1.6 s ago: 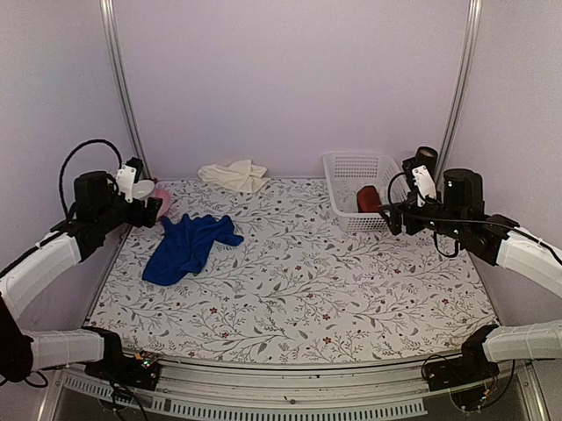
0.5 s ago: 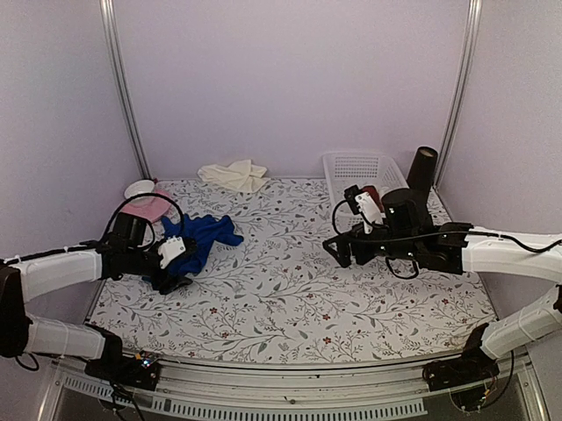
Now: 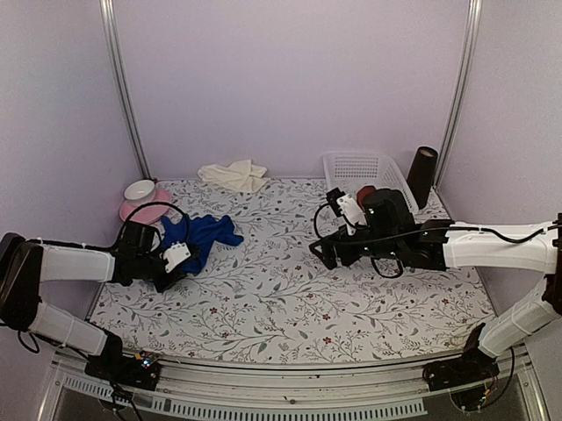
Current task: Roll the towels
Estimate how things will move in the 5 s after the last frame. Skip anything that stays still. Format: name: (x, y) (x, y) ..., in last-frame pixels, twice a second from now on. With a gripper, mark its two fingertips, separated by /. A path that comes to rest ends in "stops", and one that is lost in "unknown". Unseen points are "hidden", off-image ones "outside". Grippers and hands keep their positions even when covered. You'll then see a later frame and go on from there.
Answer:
blue towel: (189, 246) (194, 245) (199, 244) (199, 244) (198, 245) (198, 245) (200, 245) (215, 235) (242, 239) (270, 260) (282, 266)
robot's left gripper: (181, 267)/(185, 275) (187, 254)/(187, 254) (185, 241)/(185, 242) (183, 243)/(183, 244) (183, 244)/(183, 245) (183, 244)/(183, 244) (184, 244)/(184, 244) (179, 227)/(179, 227) (195, 238)/(195, 239) (236, 244)/(237, 249) (220, 231)/(230, 264)
robot's right gripper: (310, 248)/(339, 231) (299, 262)/(325, 238) (248, 244)/(267, 215) (231, 246)/(251, 225) (234, 244)/(254, 236) (227, 238)/(246, 233) (236, 239)/(237, 238) (264, 189)/(265, 188) (329, 223)/(329, 222) (364, 234)/(365, 233) (386, 241)/(387, 240)

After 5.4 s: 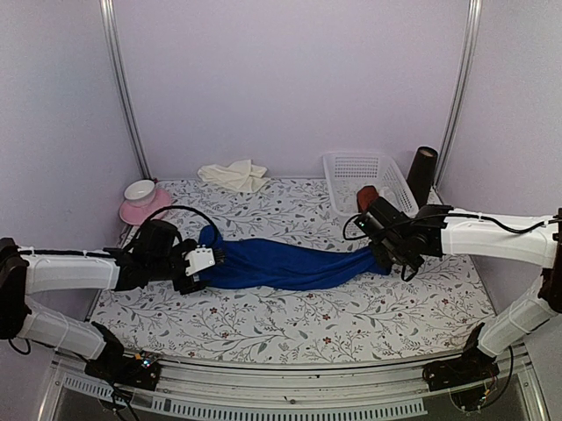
blue towel: (284, 265) (285, 265) (285, 266) (280, 241) (275, 273) (281, 277) (283, 278) (283, 278) (290, 277) (300, 276) (307, 275)
robot's left gripper: (204, 252)/(211, 280) (202, 269)/(207, 293) (202, 274)/(202, 275) (178, 200)/(178, 200) (187, 248)/(187, 248) (216, 254)/(216, 255) (224, 250)/(224, 250) (225, 250)/(225, 251) (221, 240)/(226, 264) (215, 243)/(223, 275) (233, 247)/(237, 280)
robot's right gripper: (390, 243)/(391, 243) (386, 243)/(387, 242) (384, 243)/(385, 242) (385, 218)/(387, 217) (369, 248)/(370, 247) (338, 254)/(358, 239) (249, 283)/(263, 260) (218, 271)/(232, 256) (236, 253)/(236, 253) (267, 245)/(268, 244) (273, 246)/(275, 246)

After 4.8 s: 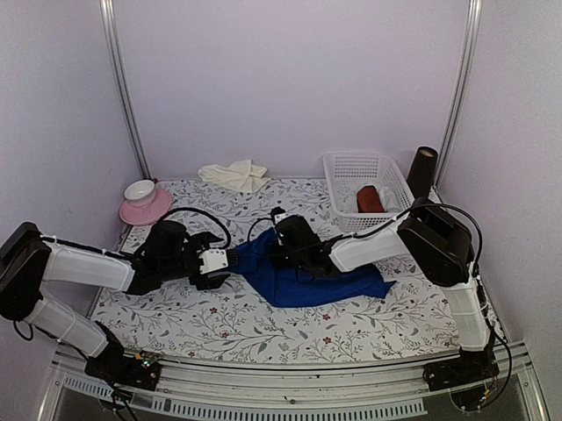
blue towel: (307, 275) (307, 275) (306, 274) (299, 273) (294, 274) stops
robot's left gripper: (222, 241)/(229, 275) (242, 256)/(243, 279) (244, 252)/(246, 271) (246, 260)/(246, 261) (239, 238)/(239, 238) (233, 246)/(233, 246) (231, 248)/(231, 248) (228, 246)/(228, 246) (227, 247)/(227, 248) (226, 250)/(226, 250) (222, 246)/(222, 246)
robot's right gripper: (274, 245)/(275, 244) (272, 247)/(273, 247) (272, 247)/(273, 247) (271, 247)/(274, 247) (269, 254)/(285, 242) (248, 268)/(261, 245) (248, 254)/(257, 241) (245, 257)/(253, 244) (243, 259)/(249, 248) (241, 256)/(245, 249) (243, 260)/(244, 259)

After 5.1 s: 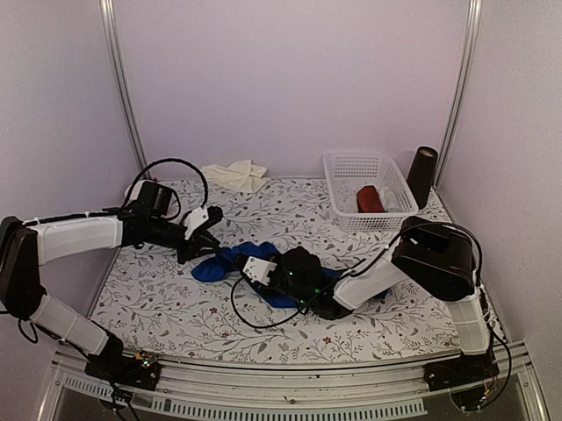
blue towel: (294, 278) (294, 279) (301, 276) (303, 275) (303, 275) (303, 275) (303, 275) (301, 275) (292, 273) (284, 272) (280, 272)
robot's left gripper: (218, 244)/(219, 249) (209, 243)/(214, 272) (222, 246)/(232, 283) (228, 236)/(243, 265) (230, 232)/(243, 252) (223, 223)/(237, 240) (229, 233)/(238, 247) (232, 241)/(232, 242) (218, 229)/(218, 229) (184, 221)/(184, 222) (173, 224)/(173, 224)
robot's right gripper: (247, 262)/(247, 261) (242, 257)/(242, 256) (245, 241)/(246, 241) (247, 244)/(247, 243) (247, 245)/(247, 244) (248, 245)/(248, 244) (249, 246)/(249, 245) (248, 245)/(248, 245) (243, 246)/(261, 228) (307, 246)/(329, 229) (346, 262)/(365, 255)

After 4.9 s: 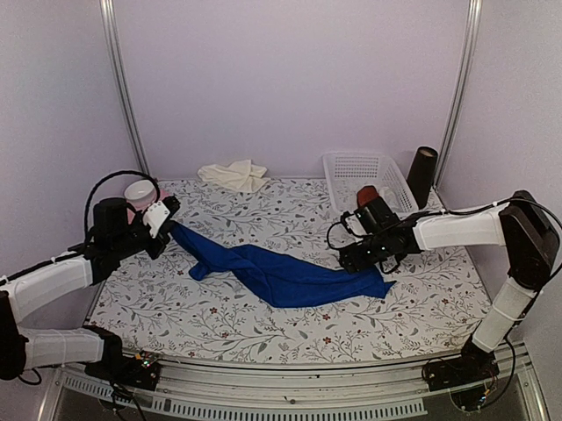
blue towel: (280, 272) (280, 272) (277, 264) (258, 263) stops
robot's left gripper: (174, 223)/(174, 224) (173, 224)/(174, 224) (155, 197)/(155, 197) (143, 205)/(143, 205) (145, 213)/(146, 213) stops
robot's right gripper: (341, 262)/(362, 253) (353, 266)/(366, 262) (366, 232)/(367, 232) (368, 243)/(368, 243) (323, 319)/(326, 314) (322, 292)/(336, 279) (320, 296)/(332, 289) (324, 307)/(335, 301) (326, 310)/(335, 306) (332, 312)/(332, 311) (331, 275)/(332, 274)

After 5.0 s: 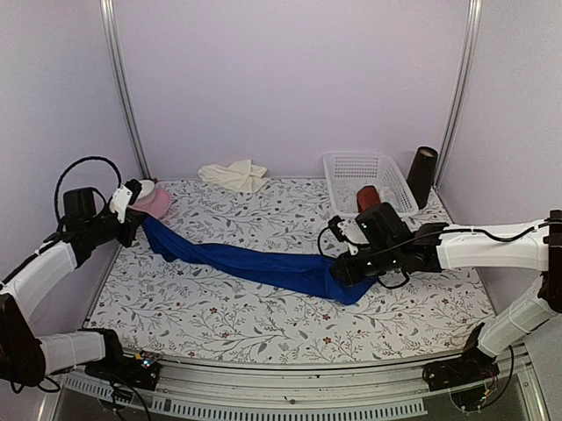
blue towel: (256, 265) (240, 242) (254, 213) (251, 244) (254, 245) (249, 244) (225, 243) (230, 254) stops
robot's left gripper: (145, 215)/(145, 215) (126, 178)/(126, 178) (112, 155)/(112, 155) (121, 182)/(121, 182) (140, 214)/(140, 214) (135, 205)/(135, 205) (101, 196)/(102, 196) (100, 195)/(100, 195) (120, 217)/(120, 217) (119, 214)/(119, 214) (118, 220)/(118, 220)
robot's right gripper: (331, 271)/(332, 271) (361, 233)/(362, 232) (407, 196)/(408, 195) (388, 196)/(389, 195) (348, 183)/(349, 183) (346, 191)/(347, 190) (348, 196)/(349, 195) (360, 184)/(361, 184) (332, 199)/(332, 199) (324, 189)/(325, 189) (327, 203)/(328, 202)

